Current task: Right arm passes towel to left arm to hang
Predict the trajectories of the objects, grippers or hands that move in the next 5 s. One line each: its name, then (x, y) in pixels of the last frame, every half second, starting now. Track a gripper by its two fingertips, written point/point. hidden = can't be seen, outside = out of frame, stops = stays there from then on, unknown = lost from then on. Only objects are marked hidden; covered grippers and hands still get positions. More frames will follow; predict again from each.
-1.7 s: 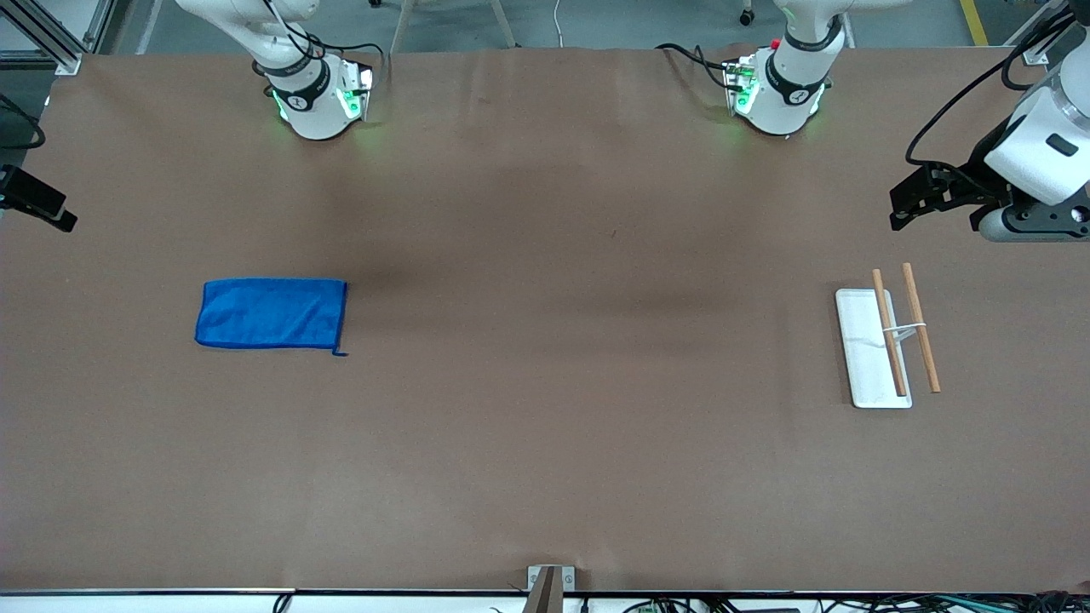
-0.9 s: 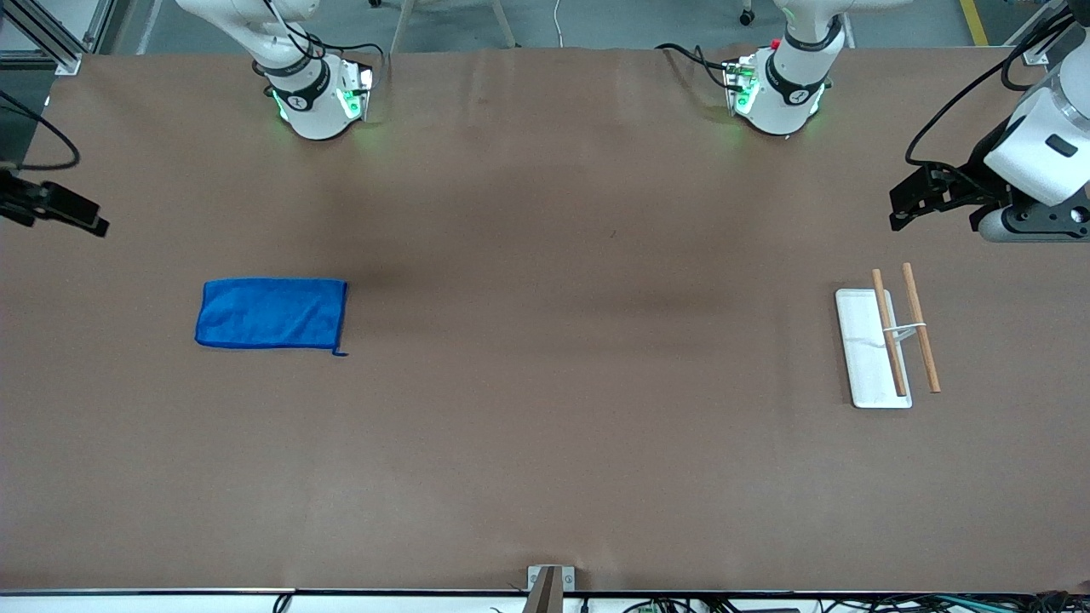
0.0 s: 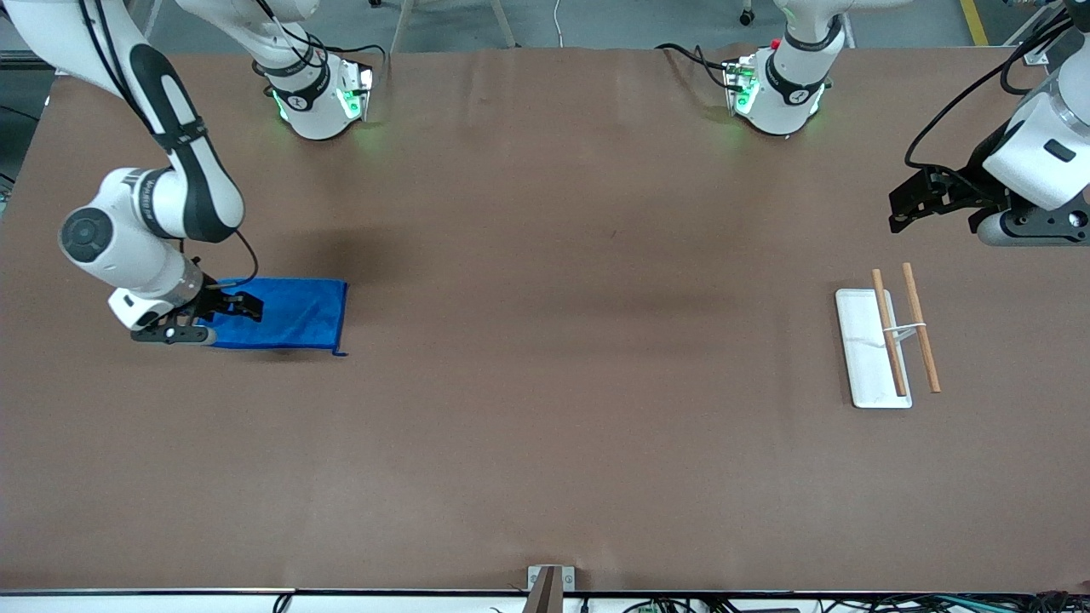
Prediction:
blue towel: (272, 313) (272, 313) (272, 313) (273, 313) (274, 313) (316, 311) (362, 309) (450, 279) (546, 244) (596, 223) (627, 203)
robot's left gripper: (895, 227)/(965, 228) (895, 227)/(965, 228) (896, 228)/(966, 228) (896, 228)/(966, 228) (894, 230)/(964, 231) (894, 236)/(964, 236) (893, 236)/(963, 237) (864, 229)/(929, 238) (819, 217)/(867, 240) (761, 209)/(787, 238) (716, 208)/(725, 233)
robot's right gripper: (211, 316)/(256, 316) (233, 315)/(275, 315) (238, 311)/(278, 311) (246, 312)/(274, 312) (256, 312)/(264, 311) (237, 310)/(243, 310) (329, 303)/(334, 303) (473, 281)/(476, 280) (547, 233)/(549, 232) (593, 206)/(594, 203) (628, 178)/(627, 174)

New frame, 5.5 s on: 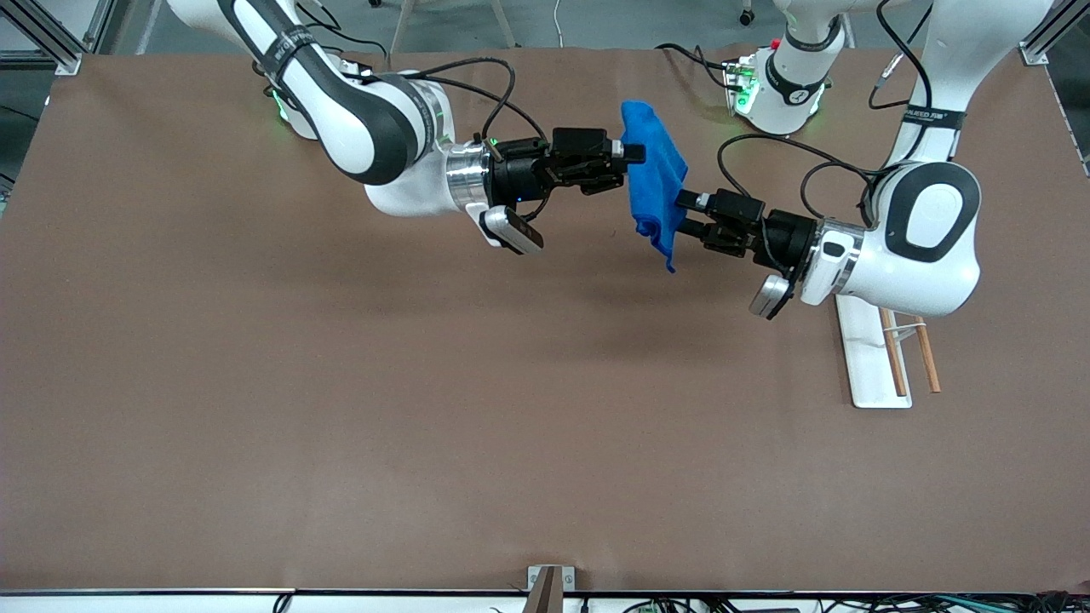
blue towel: (654, 180) (652, 188) (654, 189) (658, 187) (661, 188) (662, 192) (661, 198) (651, 251) (732, 282) (782, 296) (877, 336)
robot's left gripper: (681, 198)/(678, 223) (694, 189)/(681, 214) (695, 186)/(679, 210) (685, 191)/(672, 214) (675, 202)/(664, 222) (670, 211)/(666, 217) (670, 218)/(670, 219) (695, 227)/(695, 228) (746, 246)/(747, 247) (812, 276)/(813, 277) (908, 312)/(910, 312)
robot's right gripper: (652, 156)/(650, 152) (653, 160)/(652, 155) (655, 164)/(654, 160) (660, 163)/(659, 158) (663, 163)/(662, 158) (663, 164)/(662, 159) (661, 170)/(661, 165) (616, 244)/(622, 228) (504, 332)/(527, 307) (355, 391)/(392, 368) (183, 400)/(230, 385)

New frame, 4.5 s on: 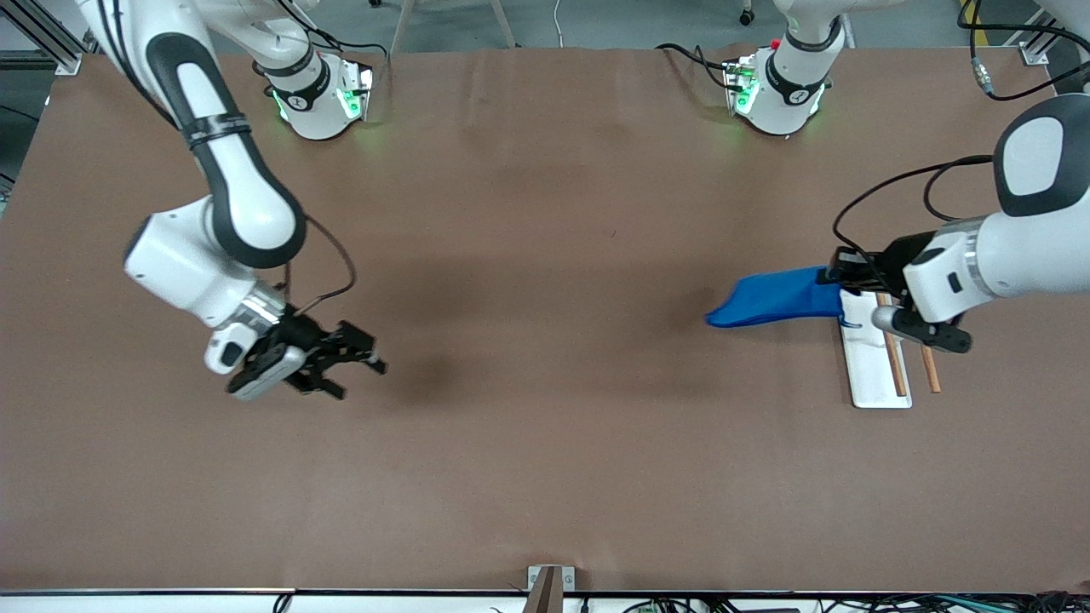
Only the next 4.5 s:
blue towel: (783, 296) (881, 338) (915, 331) (902, 331) (891, 332) stops
robot's left gripper: (815, 278)/(816, 279) (912, 313)/(913, 313) (968, 315)/(969, 315) (979, 318)/(988, 316) (1005, 319)/(1050, 319) (941, 311)/(1002, 314) (911, 243)/(982, 247) (919, 200)/(990, 202) (909, 220)/(979, 223) (910, 224)/(980, 226)
robot's right gripper: (347, 393)/(385, 370) (175, 400)/(223, 385) (93, 385)/(149, 377) (72, 319)/(131, 327) outside/(24, 236) outside/(33, 225) outside/(61, 228) (18, 211)/(87, 224) outside/(64, 219) outside/(66, 219)

